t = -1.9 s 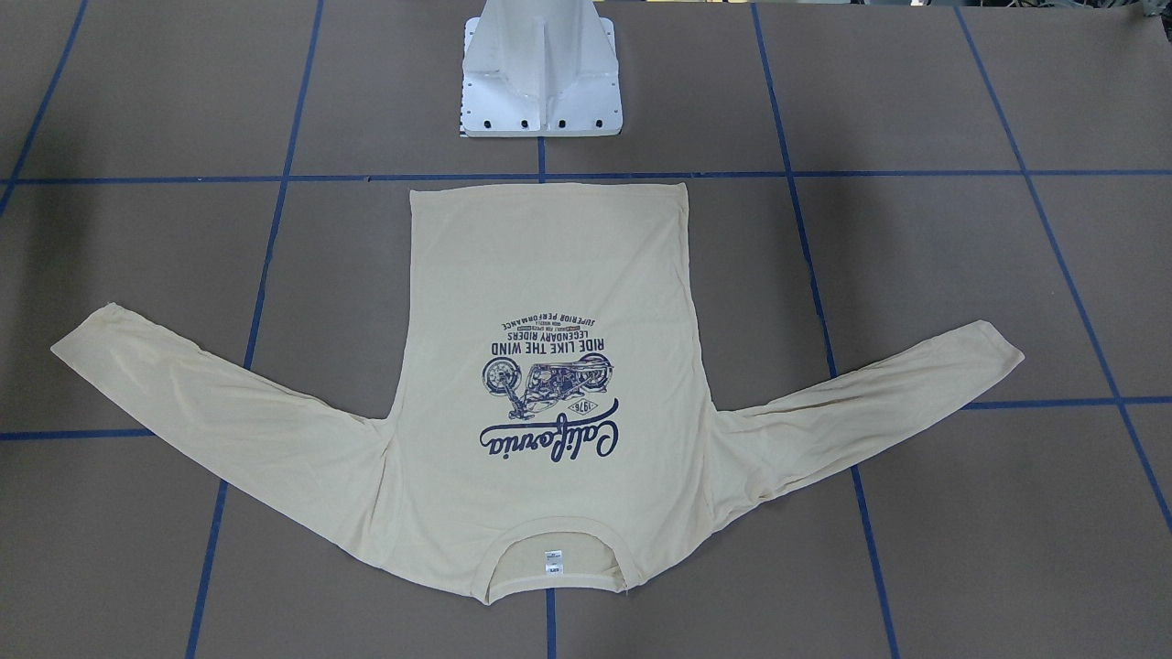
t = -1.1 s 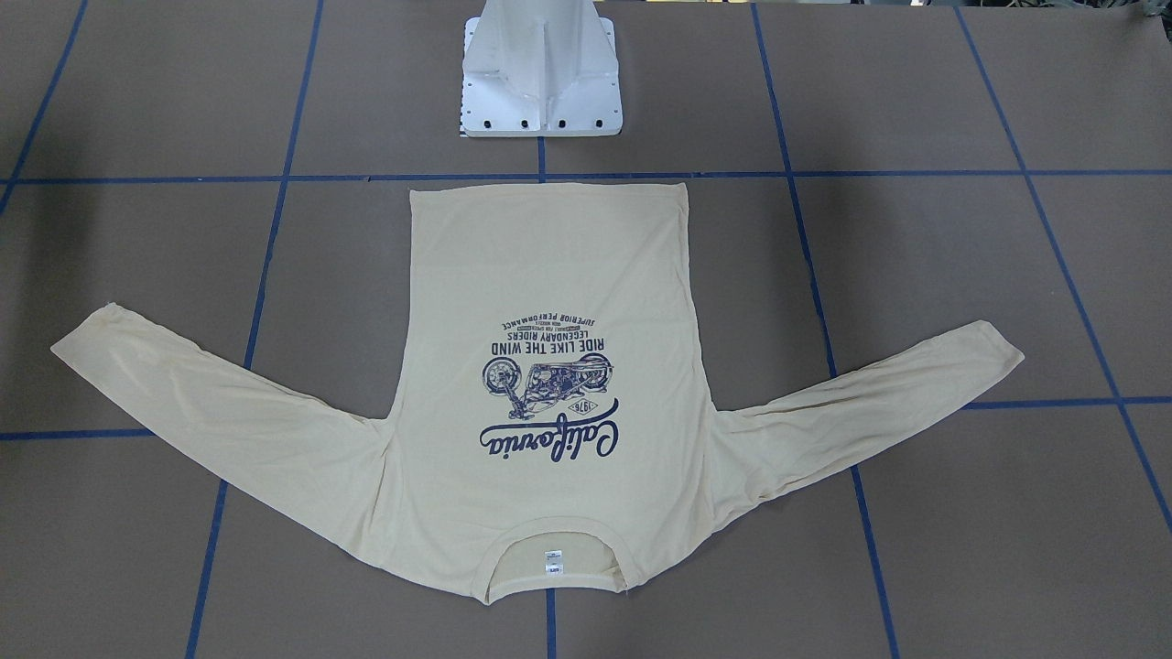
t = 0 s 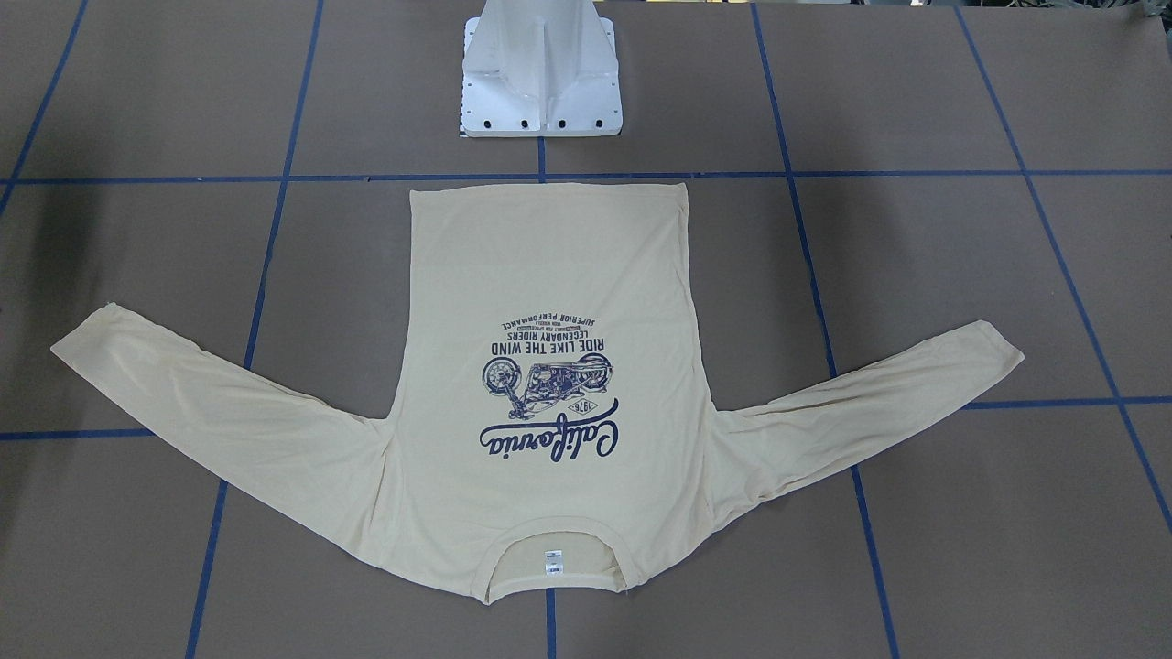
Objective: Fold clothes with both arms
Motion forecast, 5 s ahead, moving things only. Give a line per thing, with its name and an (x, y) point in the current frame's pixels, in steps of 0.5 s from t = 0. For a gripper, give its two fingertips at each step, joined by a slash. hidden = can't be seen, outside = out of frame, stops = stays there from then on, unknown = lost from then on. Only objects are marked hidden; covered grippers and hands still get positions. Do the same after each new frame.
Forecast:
cream long-sleeve shirt: (544, 399) (544, 399) (544, 399) (544, 399) (544, 399) (544, 399) (545, 400) (549, 401) (561, 401) (572, 401) (583, 401)
robot's right gripper: outside (44, 334)/outside (61, 340)/(5, 341) (67, 349)/(13, 349) (78, 348)/(25, 348) (78, 348)/(40, 348) (71, 351)/(70, 351) (93, 370)/(93, 370) (285, 392)/(284, 392) (514, 432)/(513, 432) (655, 428)/(654, 428)

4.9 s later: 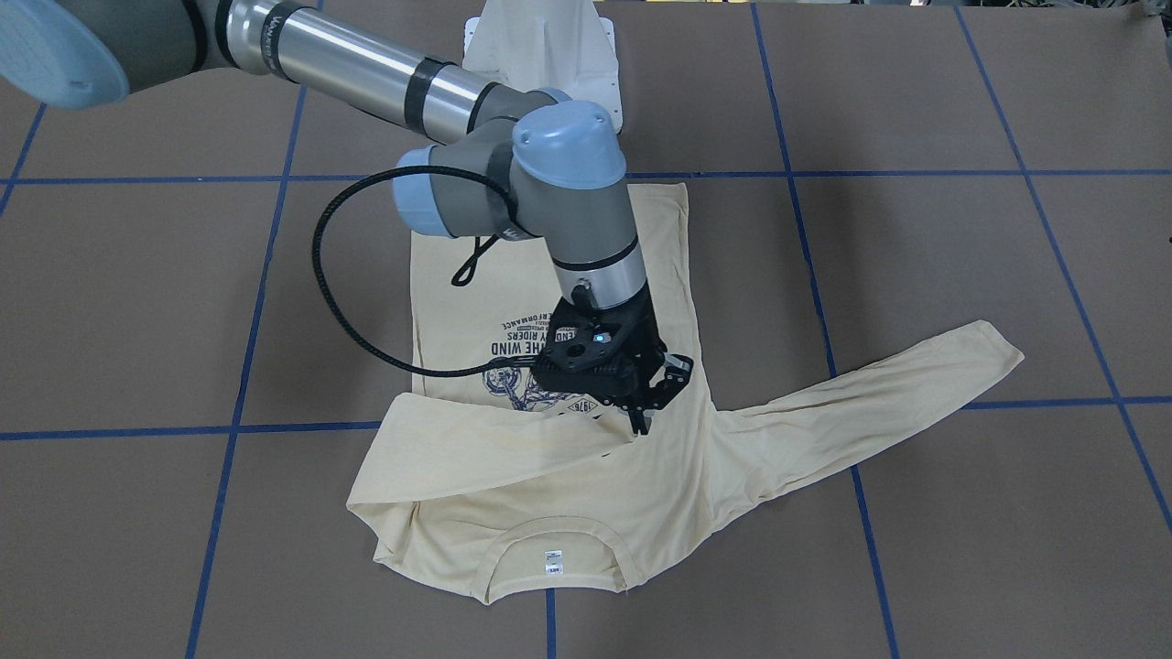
robot's left gripper: outside outside outside outside/(1135, 309) (1103, 366)/(1049, 351) (1052, 364)/(1010, 353) (1036, 364)/(999, 354) (1029, 363)/(996, 354) (1023, 361)/(1001, 355) (1004, 361)/(1004, 361) (926, 367)/(926, 367)
robot's right gripper: (644, 432)/(643, 431) (710, 406)/(709, 406) (747, 417)/(724, 416) (754, 387)/(681, 378) (496, 378)/(423, 375) (274, 366)/(203, 372) (191, 364)/(118, 373) (180, 364)/(108, 373) (180, 364)/(107, 373) (178, 364)/(106, 373) (168, 363)/(95, 372)

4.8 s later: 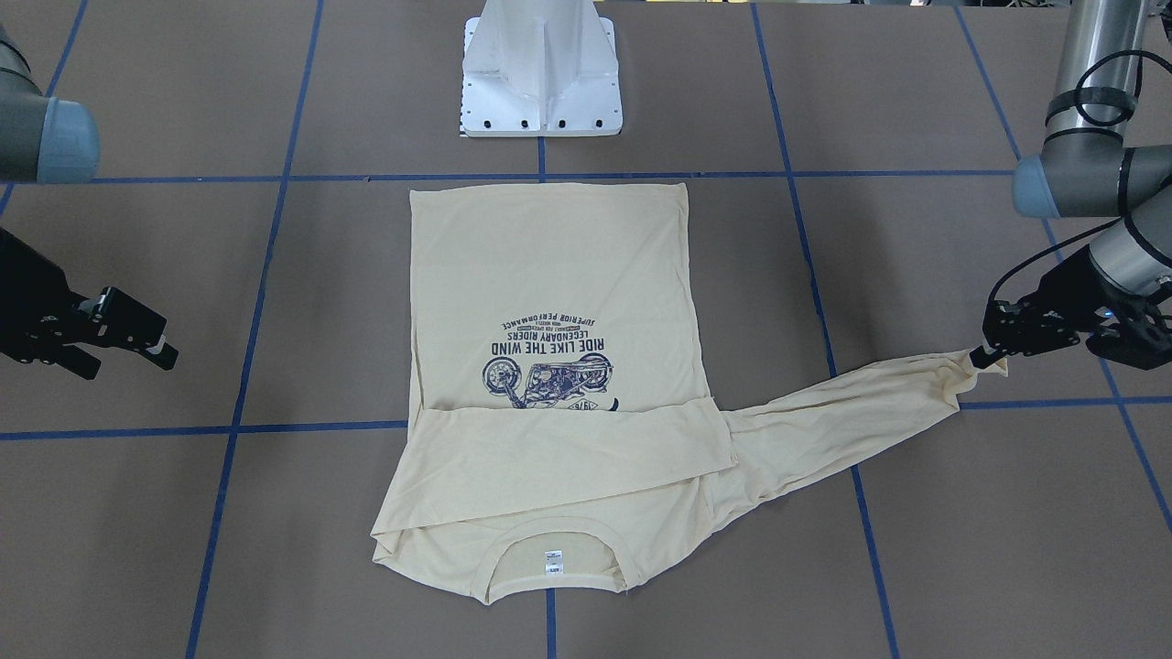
cream long-sleeve shirt: (586, 399) (574, 399) (567, 399) (563, 398) stops
robot's left gripper: (975, 364)/(975, 364) (768, 368)/(768, 368) (560, 387)/(559, 387) (456, 415)/(455, 415) (431, 440)/(430, 440) (428, 435)/(416, 438) (445, 409)/(381, 416) (538, 347)/(467, 340) (636, 327)/(568, 312) (666, 334)/(598, 318) (666, 334)/(599, 318)
robot's right gripper: (173, 363)/(101, 373) (162, 363)/(90, 372) (155, 365)/(83, 373) (154, 366)/(82, 373) (153, 367)/(81, 374) (153, 368)/(81, 374) (153, 366)/(82, 372) (216, 343)/(150, 339) (378, 276)/(326, 261) (442, 232)/(401, 215) (435, 221)/(395, 203)

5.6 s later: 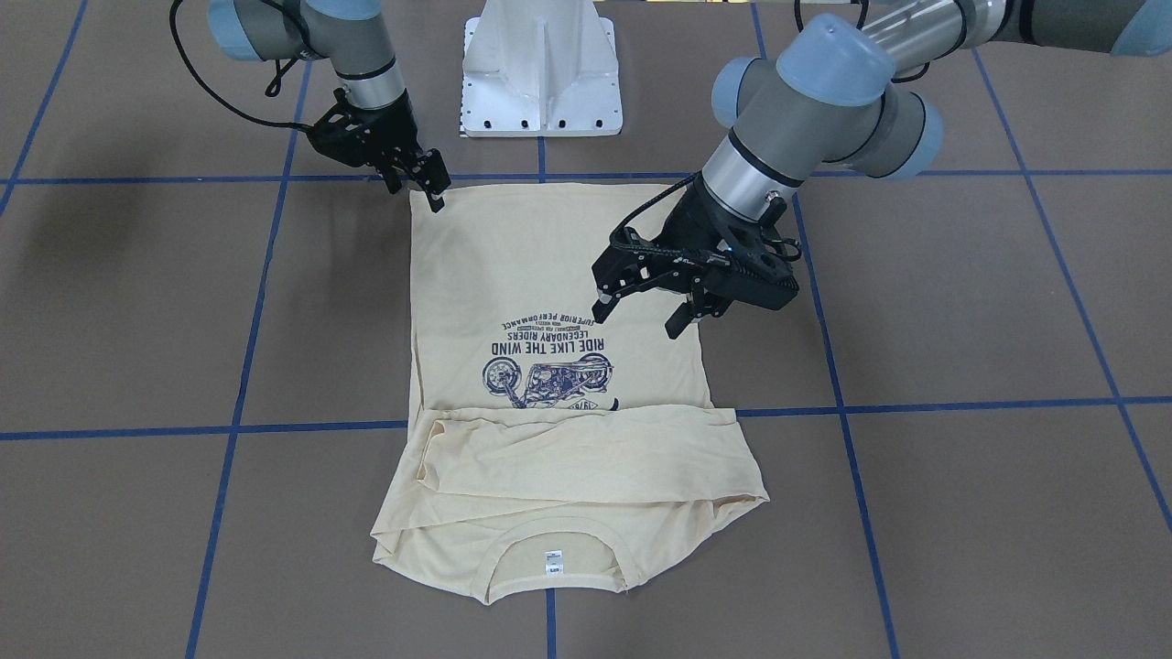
robot's left gripper: (666, 334)/(599, 318) (667, 335)/(599, 319) (666, 334)/(599, 319) (672, 336)/(607, 326) (682, 274)/(625, 272) (702, 215)/(655, 218) (697, 207)/(660, 211) (688, 194)/(657, 198) (691, 191)/(661, 195) (687, 190)/(662, 194) (673, 192)/(673, 192)
robot's right gripper: (438, 211)/(399, 194) (437, 210)/(403, 195) (427, 208)/(416, 203) (422, 202)/(421, 201) (415, 193)/(414, 193) stops

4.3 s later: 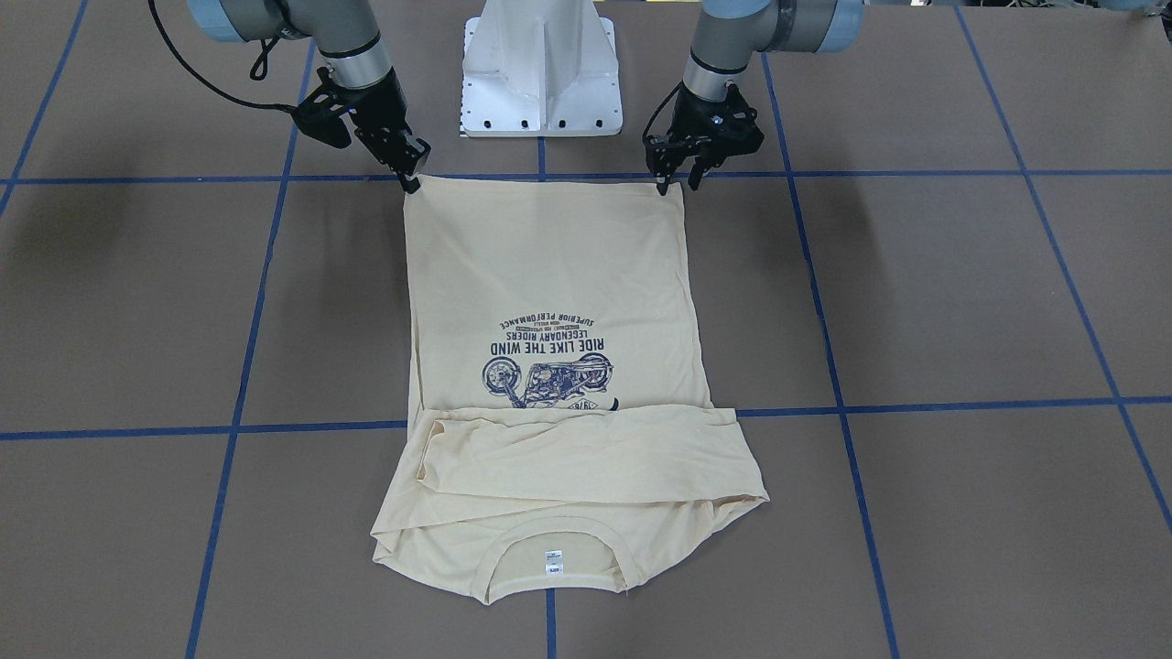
cream long-sleeve shirt: (557, 395) (556, 395) (554, 394) (549, 375) (544, 355) (542, 353) (544, 382) (545, 412) stops
robot's left gripper: (690, 190)/(661, 194) (682, 191)/(666, 194) (670, 185)/(670, 185) (659, 156)/(658, 156) (658, 118)/(658, 118) (658, 185)/(658, 185) (720, 314)/(720, 314) (728, 391)/(728, 391) (730, 451)/(730, 451) (730, 459)/(730, 459) (745, 469)/(735, 471)
robot's right gripper: (414, 193)/(413, 192) (414, 193)/(413, 192) (414, 192)/(413, 192) (407, 174)/(406, 174) (396, 138)/(395, 137) (395, 194)/(394, 194) (361, 311)/(359, 310) (356, 416)/(354, 415) (364, 482)/(362, 481) (377, 500)/(360, 490) (401, 507)/(354, 478)

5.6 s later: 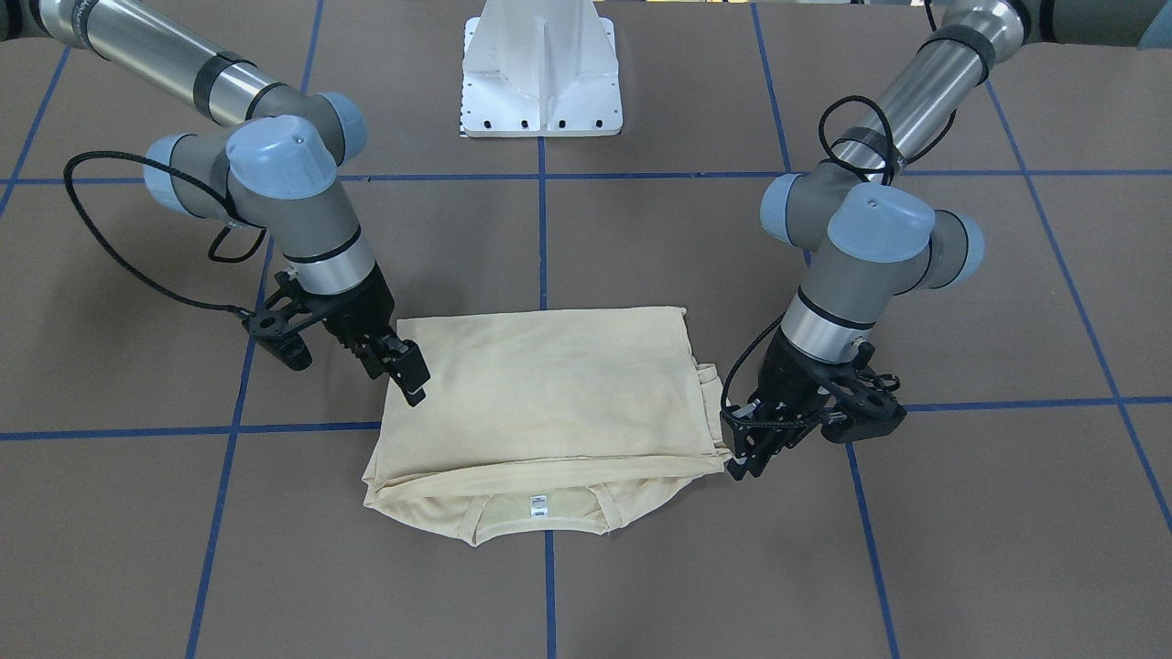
cream long-sleeve shirt: (544, 417) (544, 417) (544, 417) (544, 417) (534, 391) (511, 330) (487, 268) (480, 248) stops
robot's left gripper: (750, 472)/(734, 475) (752, 471)/(736, 474) (753, 470)/(737, 473) (754, 471)/(738, 474) (754, 471)/(738, 474) (746, 466)/(731, 468) (731, 450)/(715, 451) (717, 387)/(702, 388) (685, 304)/(665, 304) (652, 268)/(631, 271) (644, 255)/(623, 258)
robot's right gripper: (417, 402)/(381, 377) (421, 367)/(393, 344) (412, 346)/(386, 324) (418, 337)/(395, 319) (403, 325)/(401, 324) (404, 255)/(404, 254) (428, 125)/(427, 125) (441, 92)/(423, 84) (426, 190)/(388, 168) (377, 293)/(335, 268) (372, 300)/(330, 275)

